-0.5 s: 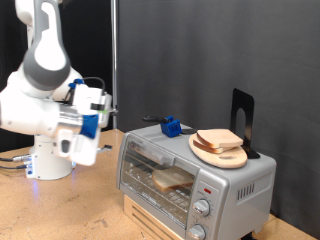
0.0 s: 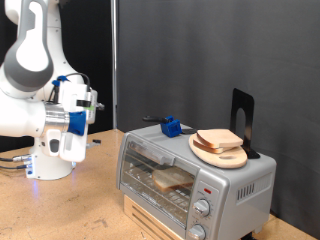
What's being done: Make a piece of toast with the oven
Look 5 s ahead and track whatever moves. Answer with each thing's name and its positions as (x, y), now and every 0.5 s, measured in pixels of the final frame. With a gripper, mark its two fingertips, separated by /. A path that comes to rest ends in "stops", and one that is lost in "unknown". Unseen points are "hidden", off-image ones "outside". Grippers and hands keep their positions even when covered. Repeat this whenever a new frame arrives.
gripper: (100, 141)/(103, 112) (102, 153)/(106, 121) (107, 154)/(110, 122) (118, 178)/(126, 144) (121, 178)/(128, 145) (132, 210)/(142, 174) (141, 226)/(151, 189) (149, 232)/(155, 194) outside/(165, 216) outside/(169, 224) outside/(181, 226)

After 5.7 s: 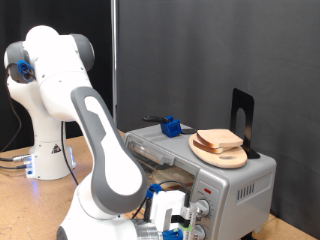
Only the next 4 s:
gripper: outside/(197, 220) outside/(199, 220) outside/(199, 224) (197, 237)/(198, 227) (197, 237)/(198, 227) (196, 237)/(196, 226) outside/(185, 233) outside/(178, 232) (164, 234)/(164, 220)

